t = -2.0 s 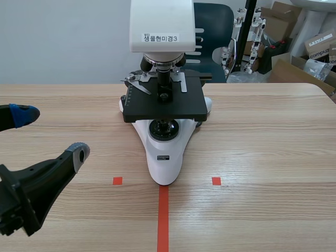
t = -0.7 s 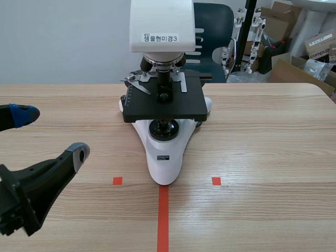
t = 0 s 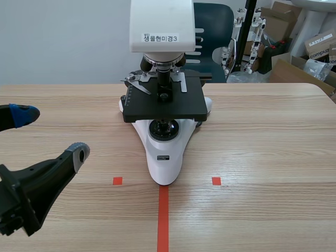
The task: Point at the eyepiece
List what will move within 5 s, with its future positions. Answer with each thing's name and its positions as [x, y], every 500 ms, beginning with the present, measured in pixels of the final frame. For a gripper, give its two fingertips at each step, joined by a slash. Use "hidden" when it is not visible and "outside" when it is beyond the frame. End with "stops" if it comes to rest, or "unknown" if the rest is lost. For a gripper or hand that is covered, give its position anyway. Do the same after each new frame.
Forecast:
robot's right gripper: outside outside outside outside outside outside outside [312, 2]/outside [304, 83]/outside [279, 84]/outside [247, 117]/[302, 79]

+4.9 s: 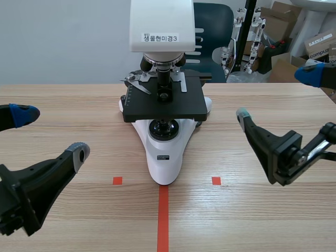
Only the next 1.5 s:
robot's right gripper: [250, 113]/[306, 75] [246, 123]/[301, 85] stops

